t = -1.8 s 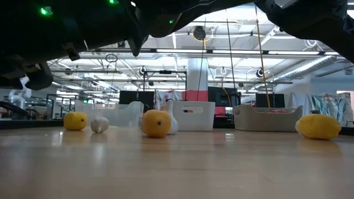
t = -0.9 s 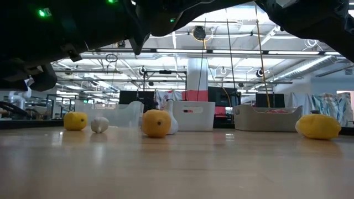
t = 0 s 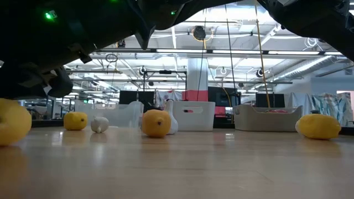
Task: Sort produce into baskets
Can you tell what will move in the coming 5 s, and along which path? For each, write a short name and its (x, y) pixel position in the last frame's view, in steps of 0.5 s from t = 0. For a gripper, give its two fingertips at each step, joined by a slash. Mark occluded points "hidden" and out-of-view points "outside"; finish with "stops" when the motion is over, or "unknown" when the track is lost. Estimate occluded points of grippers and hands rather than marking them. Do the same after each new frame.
yellow lemon with dark stem: (8, 122) (13, 119) (15, 122) (20, 122) (21, 122) (20, 122) (21, 122) (24, 123) stops
red apple: hidden hidden hidden hidden hidden hidden hidden (43, 48) (116, 61) (196, 60) (235, 71)
robot's left gripper: outside outside outside outside outside outside outside outside (27, 62)/(6, 58) (65, 60)/(55, 54) (98, 31)/(96, 26)
robot's right gripper: outside outside outside outside outside outside outside outside/(23, 58) (115, 59)/(127, 60) (198, 59)/(202, 57) (249, 79)/(257, 78)

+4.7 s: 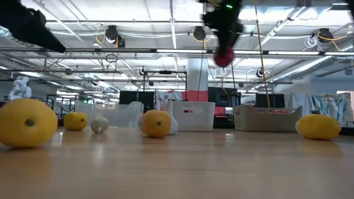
red apple: (223, 57) (243, 80) (263, 103) (266, 106) (266, 107) (266, 107) (266, 107) (268, 107) (271, 108) stops
grey plastic basket: (268, 118) (268, 118) (268, 118) (270, 118) (270, 118) (270, 118) (270, 118) (272, 118) (275, 118) stops
robot's left gripper: (68, 52)/(59, 45) (117, 32)/(120, 30) (126, 44)/(132, 45) (110, 58)/(115, 60) (121, 53)/(123, 52) (124, 48)/(125, 44) (124, 49)/(124, 45) (123, 51)/(124, 48) (124, 51)/(124, 47) (126, 42)/(124, 35) (127, 24)/(122, 14)
robot's right gripper: (222, 58)/(228, 56) (258, 93)/(268, 91) (257, 104)/(268, 102) (257, 111)/(271, 109) (253, 107)/(269, 105) (254, 97)/(269, 95) (258, 99)/(263, 98) (265, 104)/(265, 104) (250, 96)/(250, 96) (204, 68)/(205, 68) (172, 55)/(173, 64)

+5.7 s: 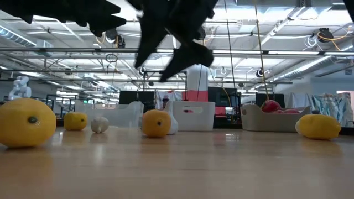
orange-yellow lemon: (156, 123) (156, 123) (157, 124) (158, 124) (159, 121) (158, 96) (165, 65) (186, 85) (190, 88) (191, 112) hidden
robot's left gripper: (127, 21)/(121, 11) (127, 21)/(121, 11) (127, 21)/(121, 11) (127, 21)/(121, 11) (127, 21)/(121, 11) (127, 21)/(121, 11) (127, 22)/(122, 14) (117, 58)/(118, 57) (115, 62)/(117, 62) stops
robot's right gripper: (138, 71)/(161, 83) (144, 105)/(167, 108) (143, 119)/(166, 120) (149, 135)/(172, 132) (149, 132)/(169, 130) (148, 102)/(165, 104) (160, 72)/(172, 73) (182, 90)/(192, 88) (186, 93)/(196, 91) (184, 93)/(197, 92) (200, 72)/(214, 77)

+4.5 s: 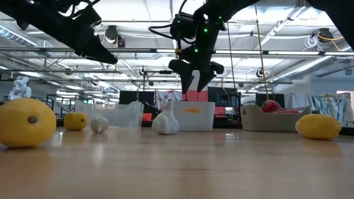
yellow lemon: (318, 127) (318, 127) (318, 127) (318, 127) (318, 127) (314, 126) (308, 124) (302, 122) (258, 91) (205, 65) (189, 95)
robot's right gripper: (184, 93)/(197, 92) (200, 72)/(214, 77) (248, 61)/(261, 64) (314, 67)/(318, 69) (309, 83)/(328, 90) (306, 112)/(326, 114) (308, 142)/(326, 135) (306, 138)/(318, 134) (258, 103)/(268, 103) (190, 67)/(199, 70) (187, 79)/(197, 81)

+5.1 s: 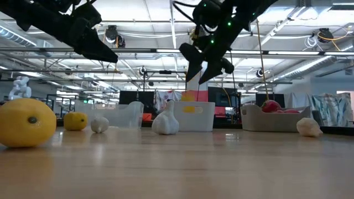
robot's left gripper: (118, 61)/(118, 58) (118, 61)/(118, 58) (118, 61)/(118, 58) (118, 61)/(118, 58) (118, 61)/(118, 57) (118, 61)/(117, 57) (118, 61)/(117, 57) (118, 61)/(117, 57) (118, 61)/(117, 57) (118, 61)/(117, 57) (114, 67)/(115, 61)
robot's right gripper: (186, 81)/(198, 83) (173, 69)/(184, 82) (212, 22)/(231, 52) outside outside outside outside outside outside (290, 124)/(303, 137) (206, 90)/(213, 101)

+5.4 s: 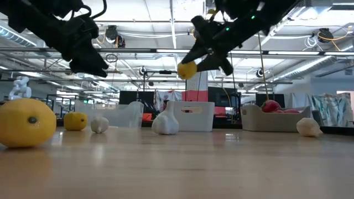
robot's left gripper: (107, 76)/(108, 69) (95, 86)/(97, 79) stops
robot's right gripper: (183, 64)/(189, 72) (186, 84)/(196, 90) (166, 52)/(172, 67) (119, 12)/(135, 34) (31, 51)/(72, 69) (17, 55)/(65, 73) (3, 41)/(55, 65) outside/(48, 57) outside/(53, 74) outside/(47, 114) (14, 132)/(62, 133)

